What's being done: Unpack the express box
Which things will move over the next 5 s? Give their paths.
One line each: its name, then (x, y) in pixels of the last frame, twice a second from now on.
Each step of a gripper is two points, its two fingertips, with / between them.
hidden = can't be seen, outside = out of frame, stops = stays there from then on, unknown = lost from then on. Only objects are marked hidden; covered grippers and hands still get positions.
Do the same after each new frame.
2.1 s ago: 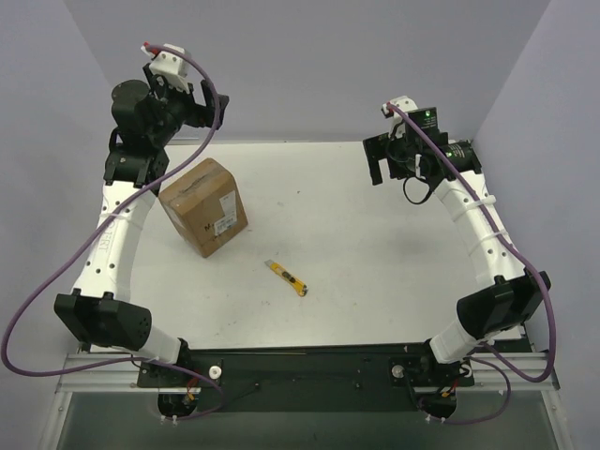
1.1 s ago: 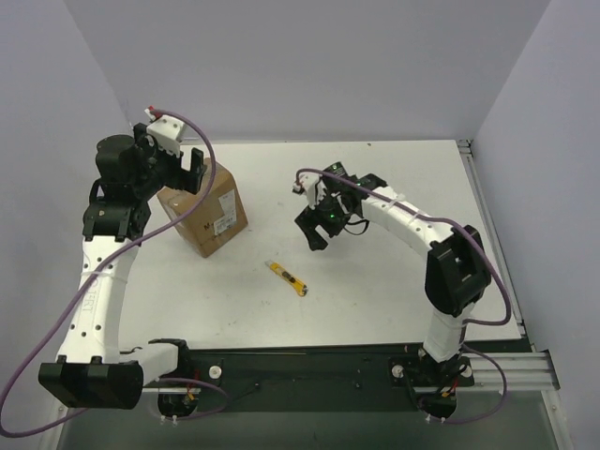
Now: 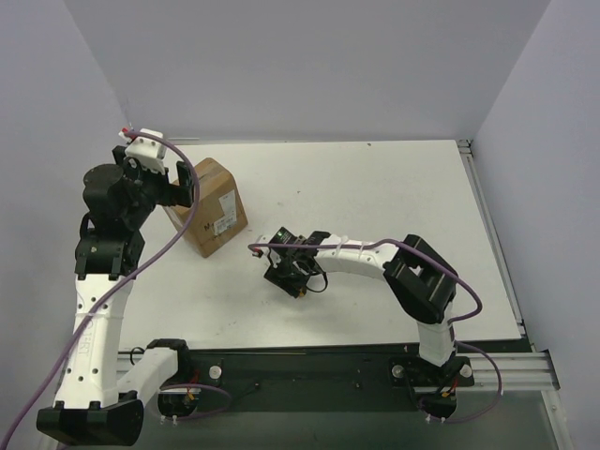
yellow utility knife: (287, 278) (294, 272) (355, 234) (363, 231) stops
robot's left gripper: (157, 164)/(194, 173) (179, 167)/(212, 183) (253, 180)/(272, 200) (258, 173)/(277, 192) (244, 176)/(264, 197) (242, 177)/(263, 197) (243, 183)/(263, 204) stops
robot's right gripper: (291, 292)/(300, 277) (301, 271)/(304, 267) (334, 230)/(335, 227) (368, 227)/(381, 207) (379, 200)/(381, 197) (376, 221)/(378, 219) (379, 217)/(382, 213) (358, 232)/(370, 223) (353, 165)/(364, 157) (358, 207)/(373, 202) (353, 237)/(366, 233)

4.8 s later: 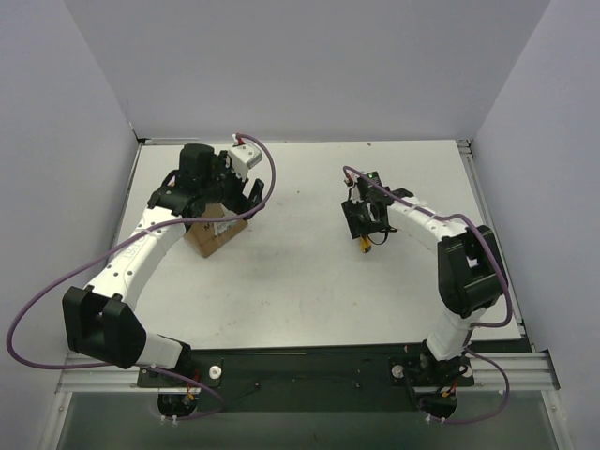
yellow utility knife: (362, 232) (362, 232) (362, 232) (361, 233) (356, 235) (338, 228) hidden hidden hidden hidden (318, 186)
robot's left gripper: (243, 185)/(264, 204) (241, 191)/(262, 209) (240, 192)/(261, 211) (239, 193)/(261, 212) (240, 194)/(261, 213) (261, 190)/(279, 205) (289, 193)/(301, 195) (297, 195)/(305, 195) (304, 201)/(306, 201) (308, 197)/(308, 197) (303, 181)/(303, 181)
robot's right gripper: (354, 236)/(368, 231) (352, 238)/(364, 234) (355, 235)/(368, 231) (353, 236)/(365, 231) (358, 241)/(364, 238) (338, 229)/(342, 222) (327, 220)/(329, 211) (320, 210)/(323, 201) (319, 207)/(322, 198) (318, 206)/(321, 197) (341, 161)/(354, 151)

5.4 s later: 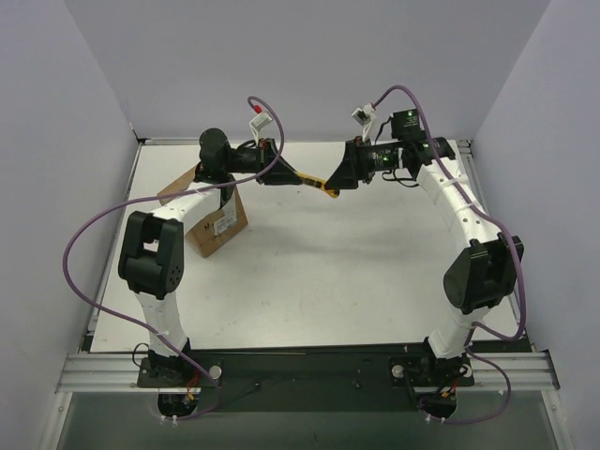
yellow utility knife: (314, 183) (314, 182) (322, 165) (320, 176) (318, 186) (315, 176) (312, 157) (313, 152) (317, 154) (329, 153) (347, 153)
robot's left gripper: (303, 180)/(303, 180) (303, 178)/(303, 179) (290, 156)/(297, 169) (288, 159)/(294, 187) (304, 176)/(307, 199) (306, 184)/(307, 196) (302, 174)/(302, 174) (315, 166)/(315, 167) stops
robot's right gripper: (325, 186)/(333, 181) (325, 186)/(326, 185) (342, 167)/(344, 163) (342, 196)/(343, 189) (332, 194)/(332, 187) (329, 192)/(329, 186) (336, 155)/(350, 139) (326, 152)/(333, 143) (318, 156)/(322, 149) (315, 158)/(318, 153) (315, 158)/(317, 155)

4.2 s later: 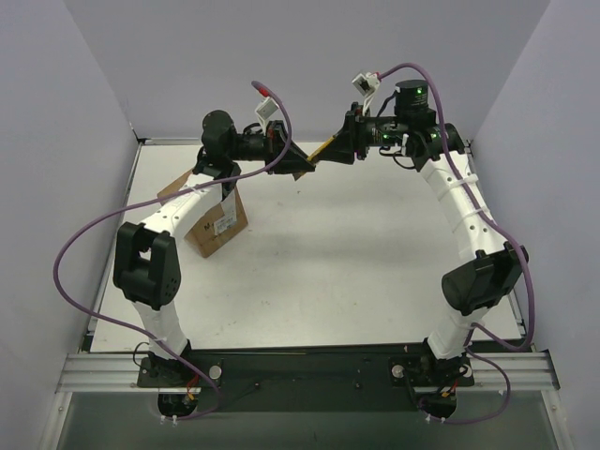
yellow utility knife: (317, 154) (335, 153) (354, 152) (369, 152) (367, 155) (362, 160) (361, 162) (355, 155) stops
brown cardboard box: (203, 207) (203, 207) (203, 207) (204, 208) (215, 210) (253, 209) (257, 209) (257, 209) (270, 219) (276, 225) (279, 228)
robot's left gripper: (316, 165)/(315, 166) (317, 168)/(317, 169) (298, 143)/(301, 150) (158, 151)/(158, 151) (194, 210)/(194, 210) (238, 226)/(238, 226) (212, 206)/(221, 211) (212, 166)/(224, 166) (249, 183)/(259, 184) (256, 183)/(266, 181) (220, 201)/(225, 203)
robot's right gripper: (318, 156)/(322, 150) (314, 158)/(317, 154) (331, 147)/(335, 143) (357, 157)/(363, 153) (356, 156)/(362, 153) (351, 159)/(358, 157) (352, 163)/(358, 160) (343, 154)/(349, 151) stops

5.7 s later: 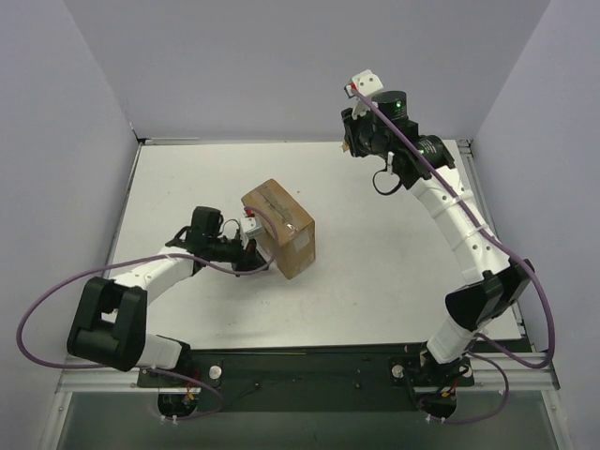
yellow utility knife: (355, 138) (351, 135) (336, 132) (303, 149) (289, 157) (281, 166) (274, 173) (272, 177) (273, 180) stops
robot's left gripper: (269, 267)/(269, 267) (285, 251)/(288, 257) (239, 212)/(244, 225) (238, 179)/(248, 181) (248, 185)/(258, 187) (247, 196)/(258, 196) (248, 197)/(258, 196) stops
robot's right gripper: (347, 138)/(354, 135) (343, 138)/(351, 135) (325, 127)/(332, 123) (291, 145)/(298, 141) (275, 163)/(281, 157) (272, 166)/(277, 161) (260, 177)/(266, 171) (259, 177)/(264, 171) (259, 181)/(264, 175) (263, 183)/(268, 177) (264, 182)/(269, 176)

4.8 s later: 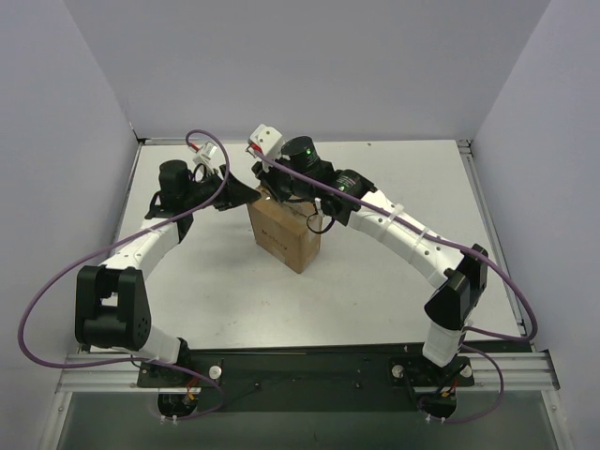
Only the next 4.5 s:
yellow utility knife: (274, 185) hidden hidden hidden hidden hidden hidden hidden (314, 207) (324, 209)
robot's right gripper: (263, 182)/(269, 176) (263, 181)/(268, 175) (262, 179)/(267, 173) (262, 182)/(267, 176) (267, 188)/(272, 182) (279, 195)/(284, 189) (288, 200)/(293, 194) (297, 206)/(301, 200) (305, 210)/(310, 203) (318, 214)/(324, 208)

